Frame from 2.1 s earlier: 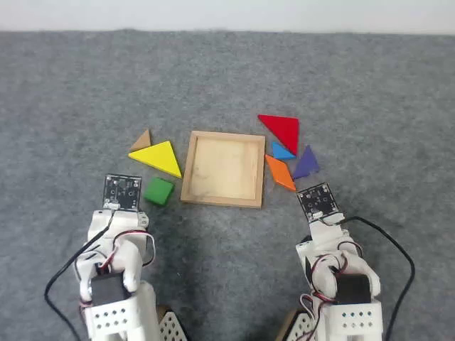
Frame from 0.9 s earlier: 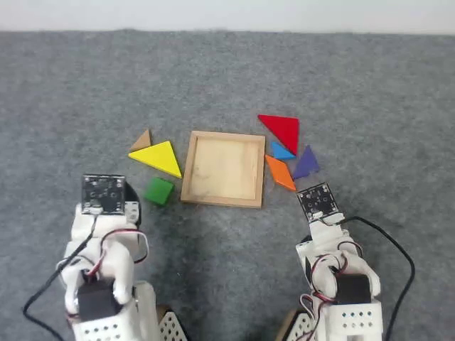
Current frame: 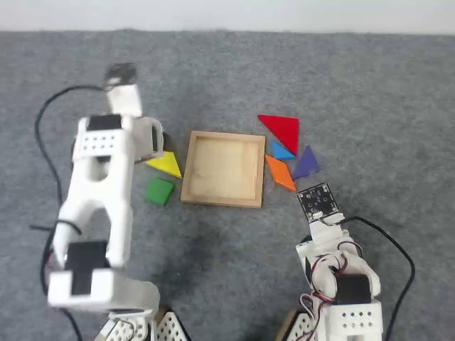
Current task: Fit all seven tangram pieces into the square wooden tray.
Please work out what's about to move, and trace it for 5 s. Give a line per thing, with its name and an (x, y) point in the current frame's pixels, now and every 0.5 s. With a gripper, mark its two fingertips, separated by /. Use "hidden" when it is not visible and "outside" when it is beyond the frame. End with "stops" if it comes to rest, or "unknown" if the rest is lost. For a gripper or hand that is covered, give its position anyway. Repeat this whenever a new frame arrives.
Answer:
large yellow triangle: (159, 158) (159, 158) (159, 158) (159, 152) (159, 152) (160, 151) (160, 149) (159, 146) stops
left gripper: (135, 147)/(170, 144) (148, 148)/(154, 179) (156, 148)/(161, 179) (156, 140)/(161, 169) (149, 132)/(154, 160) (156, 136)/(160, 165) (156, 134)/(160, 163) stops

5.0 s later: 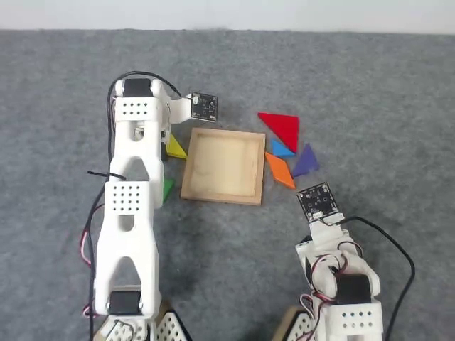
large yellow triangle: (160, 145) (159, 143) (156, 156) (156, 156) (156, 156) (154, 161) (148, 167) (146, 168) (146, 168) (147, 168) (147, 164)
left gripper: (159, 132)/(161, 161) (157, 131)/(160, 158) (153, 135)/(157, 164) (146, 127)/(158, 147) (144, 125)/(161, 139) (148, 131)/(163, 144) (145, 136)/(156, 151) (136, 139)/(144, 159) (131, 146)/(137, 173) (138, 143)/(145, 171) (140, 146)/(144, 177)

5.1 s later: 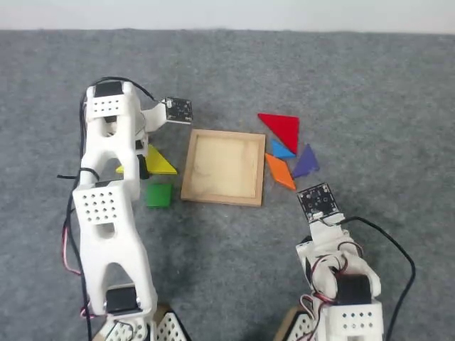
large yellow triangle: (147, 163) (147, 163) (149, 157) (149, 157) (149, 157) (149, 157) (149, 157) (156, 151) (161, 157) (166, 166) (171, 173)
left gripper: (141, 146)/(144, 178) (144, 144)/(147, 175) (144, 142)/(148, 173) (146, 142)/(147, 171) (147, 141)/(146, 169) (148, 141)/(147, 169) (148, 141)/(147, 169) (148, 139)/(149, 164) (150, 144)/(151, 168) (151, 152)/(153, 175) (154, 158)/(155, 181)

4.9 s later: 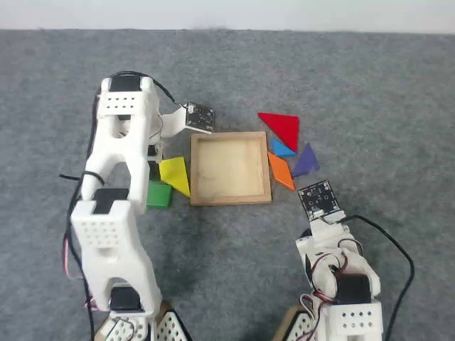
green square: (158, 195) (158, 195) (157, 195) (157, 196) (156, 198) (154, 200) (154, 200) (153, 200) (149, 197) (140, 188) (138, 186)
left gripper: (152, 158)/(154, 181) (160, 156)/(159, 182) (167, 153)/(164, 183) (172, 151)/(167, 183) (167, 151)/(161, 181) (162, 150)/(154, 178) (159, 173)/(173, 200) (156, 175)/(184, 191) (136, 178)/(161, 194) (113, 179)/(134, 195) (123, 170)/(147, 183)
right gripper: (310, 219)/(316, 217) (308, 223)/(314, 220) (306, 227)/(312, 223) stops

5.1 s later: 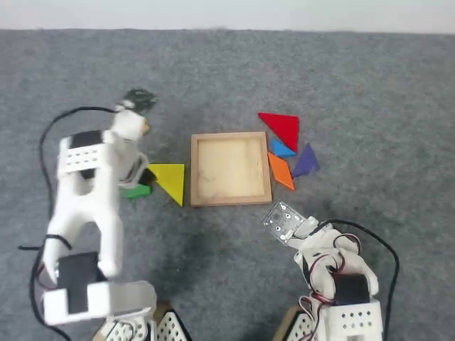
left gripper: (127, 168)/(151, 180) (138, 166)/(144, 181) (150, 164)/(136, 182) (150, 168)/(127, 179) (152, 165)/(131, 180) (161, 163)/(140, 180) (170, 162)/(148, 180) stops

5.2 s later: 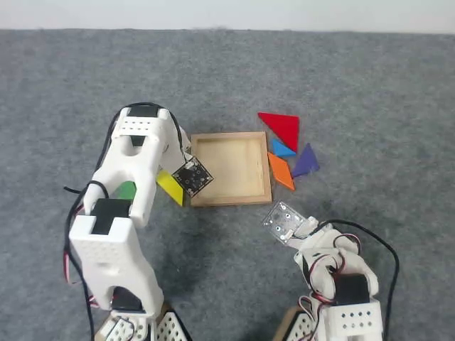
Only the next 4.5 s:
large yellow triangle: (169, 178) (169, 178) (168, 179) (168, 180) (168, 180) (169, 180) (169, 181) (169, 181) (171, 173) (192, 175)
left gripper: (171, 162)/(147, 181) (173, 163)/(150, 182) (176, 165)/(153, 183) (177, 166)/(155, 184) (177, 166)/(156, 184) (177, 166)/(157, 184) (177, 167)/(158, 185) (176, 167)/(159, 184) (178, 160)/(162, 176) (200, 163)/(181, 177)

